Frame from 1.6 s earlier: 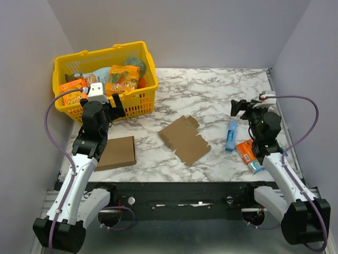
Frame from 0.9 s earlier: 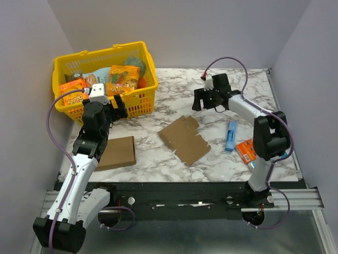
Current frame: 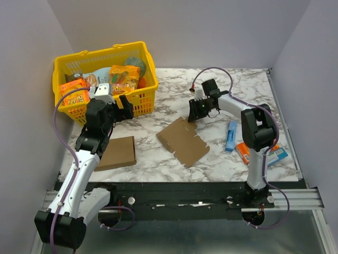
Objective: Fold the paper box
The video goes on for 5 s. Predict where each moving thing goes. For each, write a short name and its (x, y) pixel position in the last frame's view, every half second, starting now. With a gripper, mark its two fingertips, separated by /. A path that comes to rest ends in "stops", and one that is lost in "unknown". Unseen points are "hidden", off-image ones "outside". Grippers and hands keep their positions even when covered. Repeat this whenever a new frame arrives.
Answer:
brown cardboard box blank: (183, 142) (186, 137) (190, 132) (190, 125) (190, 125) (187, 134) (185, 146) (183, 149) (185, 145) (188, 141) (187, 141)
robot's left gripper: (113, 105)/(131, 104) (124, 104)/(140, 104) (152, 114)/(166, 114) (161, 115)/(172, 114) (170, 115)/(170, 115) (169, 121)/(169, 121) (170, 132)/(170, 132) (169, 131)/(169, 131) (153, 124)/(167, 128) (171, 148)/(173, 148) (178, 145)/(178, 145)
robot's right gripper: (189, 121)/(191, 121) (196, 121)/(196, 121) (208, 116)/(208, 116) (211, 110)/(211, 110) (211, 110)/(211, 110) (202, 108)/(211, 101) (189, 127)/(193, 120) (189, 130)/(189, 130) (195, 127)/(195, 127) (194, 124)/(194, 124) (186, 127)/(186, 127)

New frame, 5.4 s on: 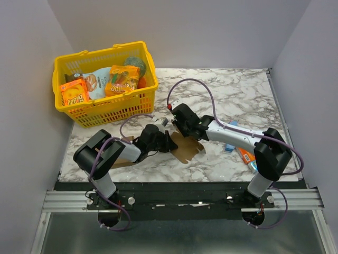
brown cardboard box blank: (186, 143) (185, 144) (182, 150) (181, 152) (180, 153) (180, 156) (181, 156) (184, 153) stops
robot's left gripper: (177, 146)/(177, 146) (168, 139)/(177, 141) (163, 132)/(171, 134) (168, 128)/(175, 130) (172, 127)/(177, 129) (177, 133)/(182, 135) (176, 133)/(183, 136) (160, 145)/(171, 148) (168, 139)/(175, 141) (169, 140)/(176, 141) (172, 144)/(176, 144)
robot's right gripper: (184, 129)/(184, 129) (183, 130)/(183, 130) (181, 136)/(181, 136) (180, 136)/(180, 136) (181, 137)/(181, 137) (183, 137)/(183, 137) (185, 137)/(185, 137) (188, 134)/(188, 134) (186, 135)/(186, 135) stops

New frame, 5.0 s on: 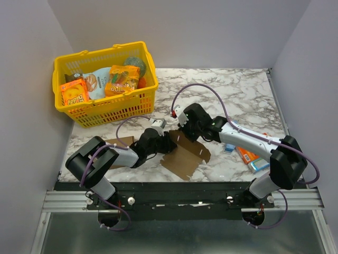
brown cardboard box blank: (185, 154) (187, 154) (185, 156) (185, 153) (184, 153) (183, 153) (182, 151) (181, 148) (179, 147) (172, 145) (169, 145)
robot's left gripper: (173, 144)/(176, 144) (178, 145)/(181, 146) (174, 141)/(182, 143) (167, 132)/(175, 130) (176, 131)/(183, 127) (180, 130)/(184, 127) (182, 129)/(185, 127) (184, 126)/(184, 126) (177, 127)/(177, 127) (168, 128)/(168, 128) (160, 129)/(160, 129)
robot's right gripper: (186, 136)/(186, 136) (185, 137)/(185, 137) (189, 138)/(189, 138) (187, 134)/(187, 134) (187, 133)/(187, 133) (186, 133)/(186, 133) (187, 133)/(187, 133) (183, 138)/(188, 130) (175, 140)/(188, 134) (175, 144)/(183, 149) (174, 135)/(180, 141)

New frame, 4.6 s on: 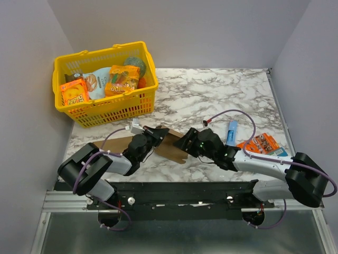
brown cardboard box blank: (171, 144) (168, 145) (168, 142) (172, 132) (175, 121) (179, 122) (182, 124) (182, 123) (183, 121) (179, 127) (175, 141)
robot's left gripper: (167, 128)/(167, 128) (160, 129)/(160, 129) (158, 136)/(158, 136) (160, 139)/(160, 139) (168, 115)/(168, 115) (166, 128)/(166, 128) (166, 129)/(166, 129) (167, 128)/(167, 128) (142, 115)/(151, 107) (133, 115)/(143, 111) (141, 118)/(152, 117)
robot's right gripper: (174, 142)/(182, 147) (173, 136)/(179, 142) (173, 136)/(177, 143) (174, 133)/(179, 140) (178, 121)/(188, 123) (172, 135)/(183, 126) (172, 142)/(180, 133) (177, 135)/(178, 134) (183, 124)/(183, 124) (186, 125)/(186, 125) (193, 130)/(193, 130)

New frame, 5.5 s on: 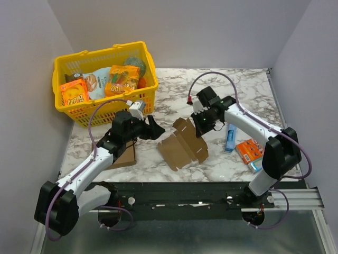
robot's left gripper: (154, 127)/(165, 129) (166, 139)/(173, 141) (168, 136)/(174, 138) (169, 133)/(174, 134) (176, 135)/(180, 137) (178, 138)/(182, 140) (177, 126)/(183, 128) (171, 125)/(177, 126) (170, 125)/(176, 126) (161, 116)/(168, 117) (174, 118)/(179, 118)

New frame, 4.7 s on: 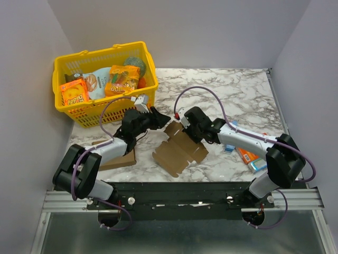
brown cardboard box blank: (180, 149) (180, 150) (180, 151) (181, 153) (182, 153) (182, 153) (182, 153) (183, 155) (184, 157) (186, 158) (187, 158)
robot's left gripper: (165, 117)/(170, 117) (176, 119)/(181, 119) (179, 121)/(184, 120) (180, 129)/(185, 128) (183, 131)/(187, 130) (168, 122)/(175, 122) (157, 126)/(165, 124) (165, 130)/(172, 130) (170, 132)/(176, 133) (172, 133)/(178, 134) (174, 132)/(179, 135)

